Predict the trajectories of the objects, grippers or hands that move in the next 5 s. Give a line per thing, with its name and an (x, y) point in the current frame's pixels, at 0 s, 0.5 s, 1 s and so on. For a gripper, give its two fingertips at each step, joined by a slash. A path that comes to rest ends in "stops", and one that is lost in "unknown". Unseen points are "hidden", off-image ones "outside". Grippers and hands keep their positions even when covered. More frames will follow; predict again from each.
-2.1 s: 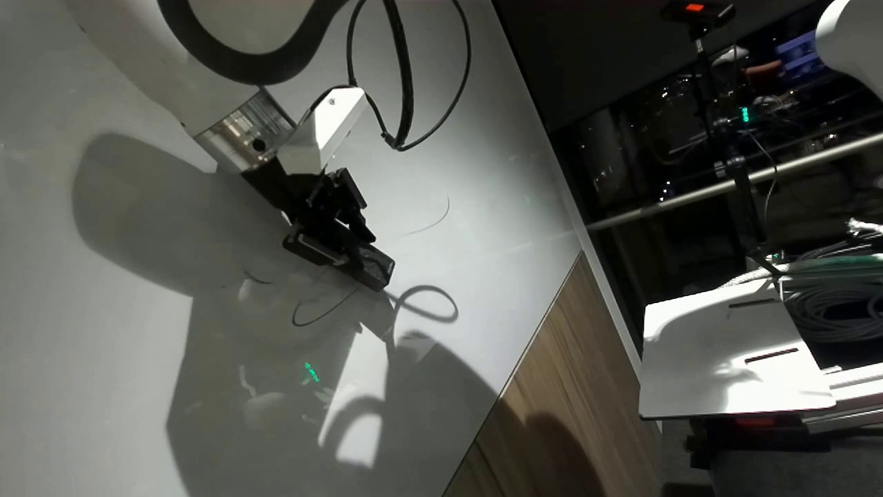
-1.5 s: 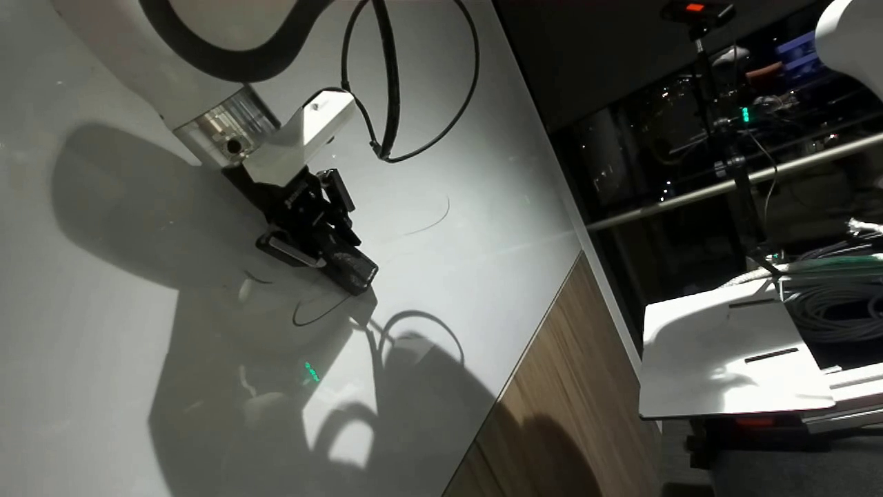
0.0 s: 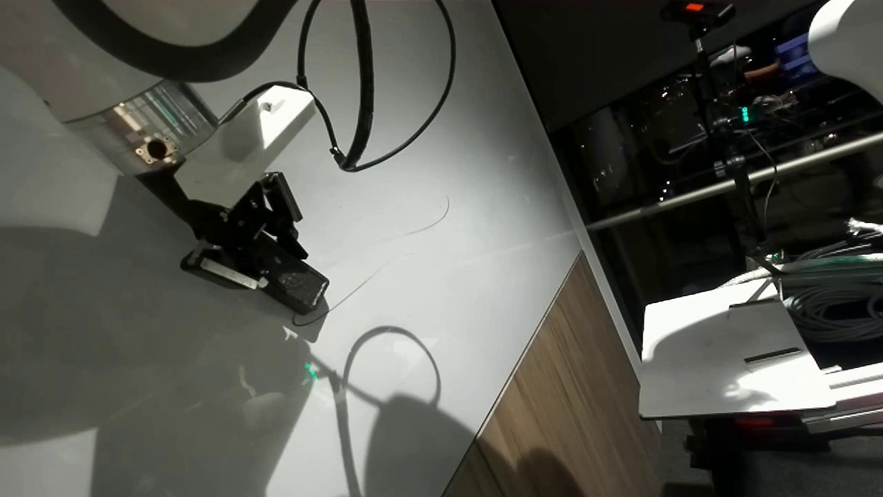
black whiteboard eraser: (276, 272) (262, 285) (230, 226) (206, 192) (231, 234) (269, 287) (294, 294) (333, 272) (394, 231) (456, 189) (478, 172)
gripper: (300, 259)/(281, 290) (285, 272)/(266, 304) (255, 213)/(232, 240) (230, 178)/(204, 202) (254, 217)/(230, 244) (300, 273)/(280, 303) (311, 289)/(294, 320) (343, 265)/(335, 294) (402, 228)/(397, 251) (464, 183)/(459, 202) (495, 153)/(489, 170)

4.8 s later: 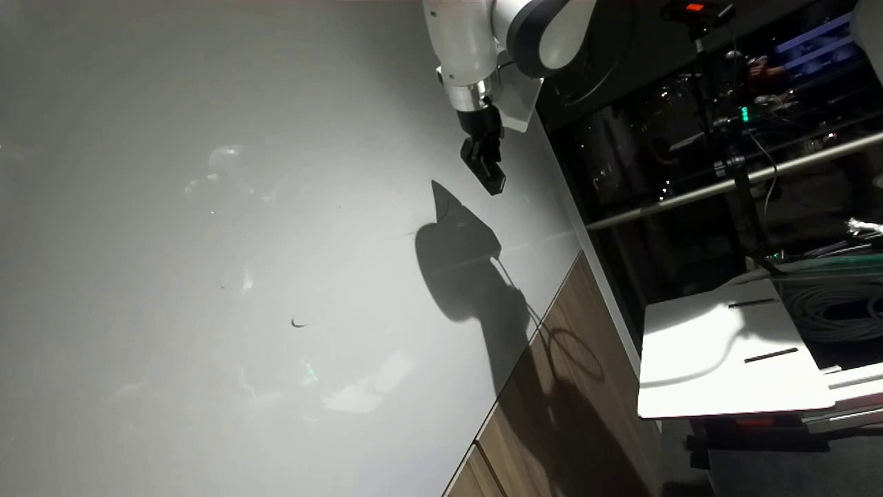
black whiteboard eraser: (484, 170) (469, 174) (454, 179) (441, 183) (431, 188) (416, 200) (398, 221) (386, 237) (419, 224) (449, 197) (428, 236)
gripper: (493, 161)/(487, 178) (479, 151)/(472, 167) (460, 166)/(455, 180) (459, 181)/(455, 194) (450, 184)/(444, 199) (426, 186)/(419, 201) (408, 212)/(400, 229) (399, 230)/(390, 248) (431, 217)/(426, 234) (462, 189)/(456, 204) (453, 201)/(448, 216)

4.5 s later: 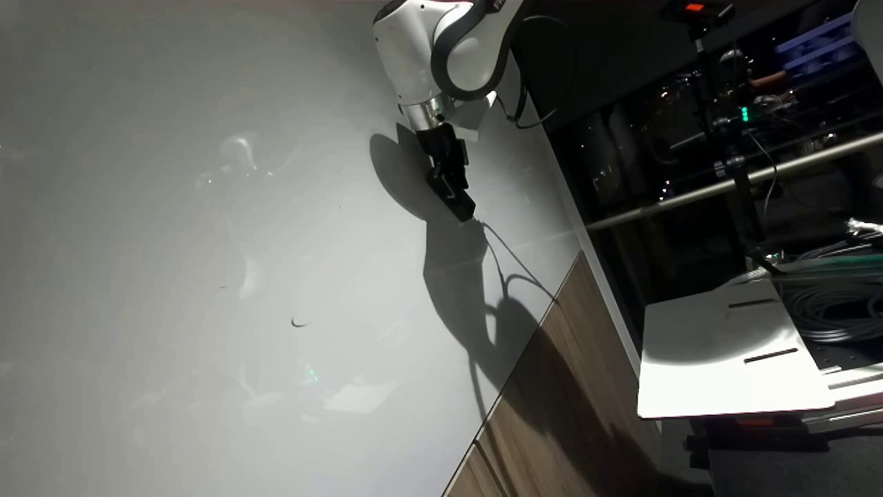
black whiteboard eraser: (451, 195) (427, 239) (402, 283) (372, 324) (308, 312) (252, 259) (252, 263) (258, 273) (290, 313) (334, 313) (401, 300)
gripper: (462, 189)/(456, 203) (452, 203)/(446, 219) (418, 269)/(413, 290) (388, 311)/(383, 338) (329, 295)/(319, 325) (275, 245)/(257, 274) (267, 233)/(245, 260) (281, 258)/(259, 288) (316, 309)/(298, 342) (348, 302)/(336, 333) (410, 277)/(402, 304)

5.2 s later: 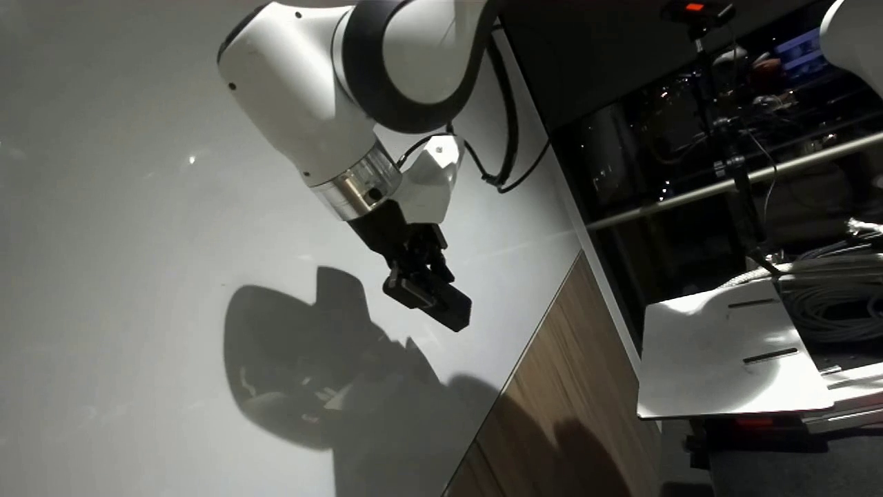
black whiteboard eraser: (432, 298) (528, 290) (623, 283) (652, 297) (653, 315) (669, 316) (672, 316) (671, 316) (668, 324) stops
gripper: (447, 283)/(442, 309) (586, 274)/(591, 300) (637, 264)/(644, 284) (657, 282)/(663, 301) (659, 299)/(664, 319) (672, 300)/(676, 320) (684, 301)/(687, 322) (679, 299)/(683, 324) (673, 289)/(678, 327) (664, 293)/(668, 329) (652, 299)/(655, 331)

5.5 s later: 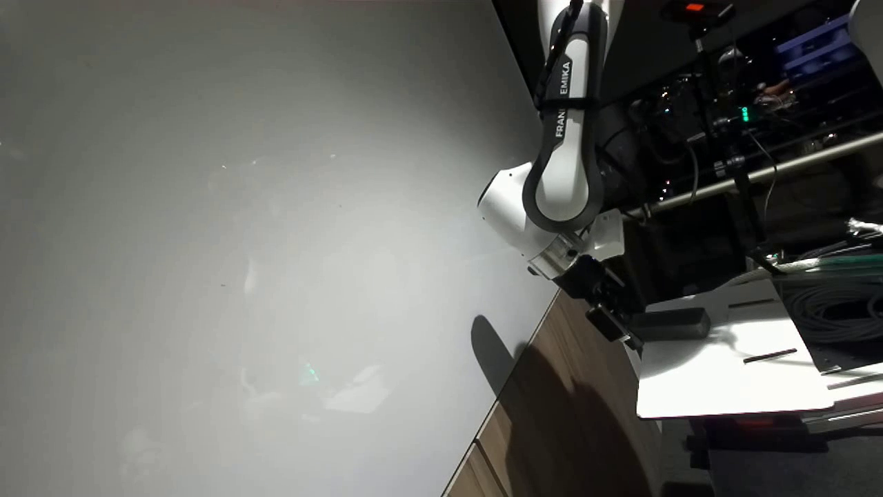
gripper: (634, 313)/(639, 345) (635, 309)/(641, 339) (643, 314)/(649, 344) (647, 318)/(653, 348) (643, 319)/(651, 351) (639, 309)/(649, 341) (652, 308)/(662, 342) (646, 306)/(658, 340) (639, 303)/(649, 336) (630, 306)/(639, 339) (609, 284)/(617, 314)

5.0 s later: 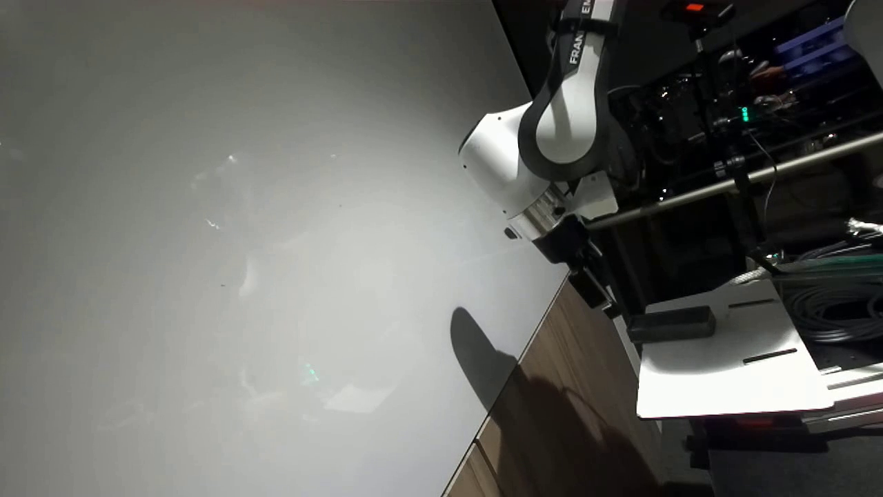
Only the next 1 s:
gripper: (609, 284)/(617, 314) (604, 242)/(613, 264) (609, 238)/(618, 259)

